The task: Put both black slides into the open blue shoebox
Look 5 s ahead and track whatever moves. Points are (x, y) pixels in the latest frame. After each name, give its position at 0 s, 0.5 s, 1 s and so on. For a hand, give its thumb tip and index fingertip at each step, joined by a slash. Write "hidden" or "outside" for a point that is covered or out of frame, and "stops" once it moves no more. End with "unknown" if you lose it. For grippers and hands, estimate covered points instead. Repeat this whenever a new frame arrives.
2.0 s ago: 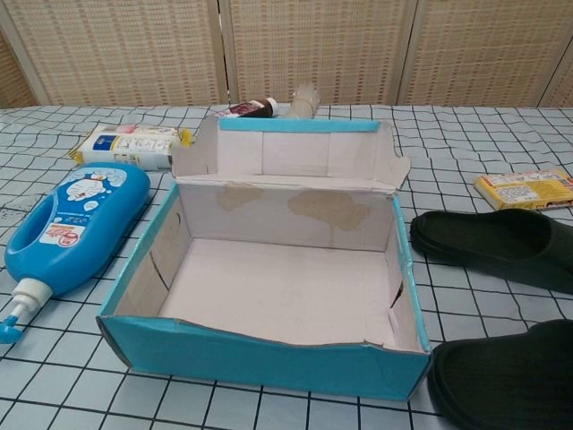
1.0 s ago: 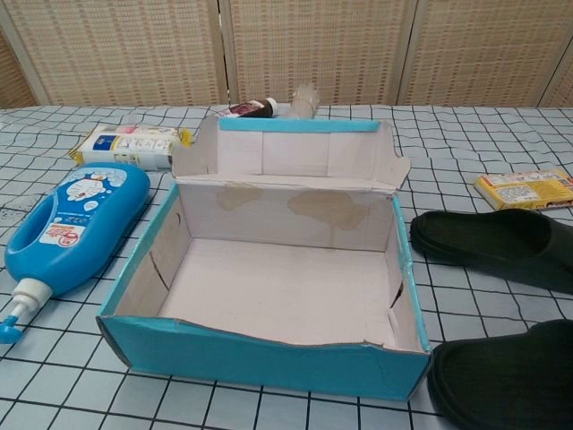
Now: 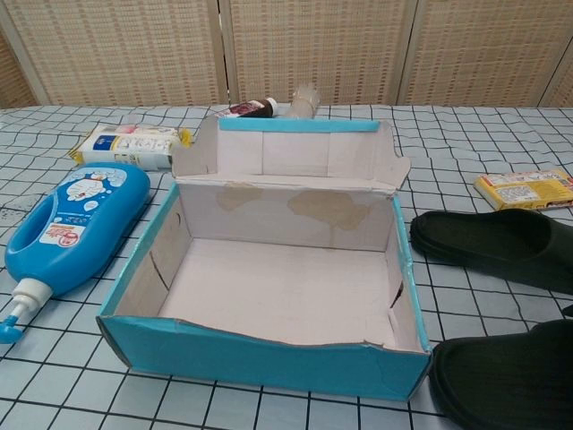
black slide sandal: (561, 383) (564, 382) (571, 316) (555, 233) (399, 228) (248, 267) (276, 280) (291, 287) (287, 291) (292, 300) (294, 303)
open blue shoebox: (273, 262) (273, 262) (273, 262) (273, 262) (273, 262) (273, 262) (291, 262) (298, 262) (293, 262) stops
five-fingered robot hand: (571, 399)/(562, 311) outside outside outside (485, 257)/(430, 153) (313, 289)/(279, 204) (334, 303)/(300, 222) (346, 310)/(311, 234) (343, 292)/(297, 190) (349, 279)/(297, 175) (461, 253)/(396, 155)

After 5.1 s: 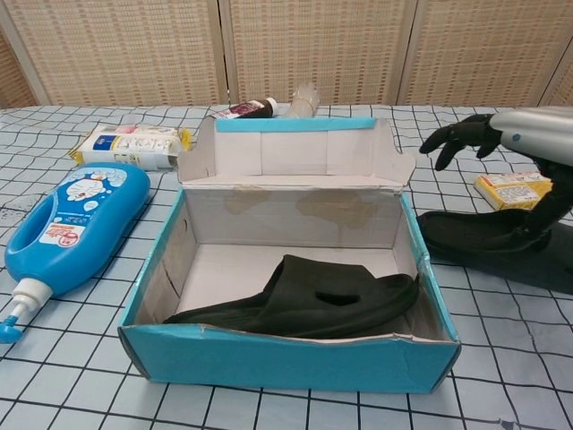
black slide sandal: (294, 303) (294, 303) (294, 303) (294, 303) (294, 303) (294, 303) (294, 303) (295, 306) (309, 310) (313, 313) (315, 312)
black slide sandal: (519, 249) (519, 249) (520, 249) (525, 240) (540, 186) (470, 158) (313, 171) (279, 192) (300, 225) (306, 243) (309, 240)
open blue shoebox: (292, 262) (292, 262) (292, 262) (292, 262) (292, 262) (292, 262) (292, 262) (294, 261) (309, 260) (314, 257) (314, 257)
five-fingered robot hand: (488, 247)/(420, 150) (561, 266)/(490, 165) (563, 280)/(497, 198) (552, 266)/(503, 206) (569, 214)/(527, 146) (519, 201)/(457, 108) (383, 218)/(307, 117) (340, 229)/(269, 145) (349, 260)/(283, 181) (355, 275)/(288, 202) (355, 272)/(288, 199)

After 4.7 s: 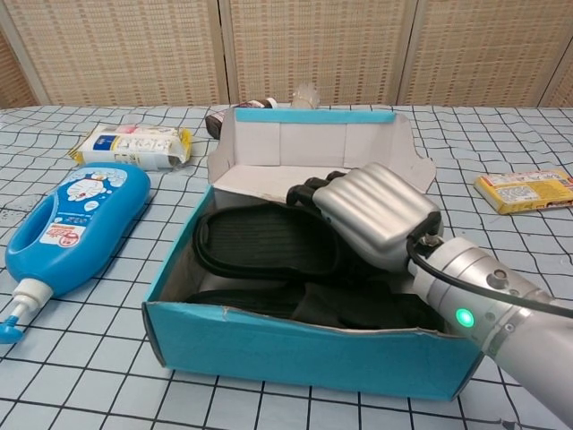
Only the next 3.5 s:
black slide sandal: (314, 312) (315, 312) (319, 308) (323, 301) (326, 295) (326, 294) (317, 297) (317, 296)
black slide sandal: (308, 245) (309, 236) (313, 227) (314, 223) (316, 220) (318, 222) (311, 221) (308, 220)
open blue shoebox: (315, 256) (313, 257) (320, 256) (322, 251) (324, 246) (324, 245) (314, 246) (314, 246)
five-fingered robot hand: (356, 277)/(289, 205) (354, 269)/(287, 194) (351, 262)/(292, 163) (360, 240)/(337, 187) (370, 236)/(364, 213) (377, 261)/(367, 235) (376, 270)/(369, 235) (400, 193)/(395, 159)

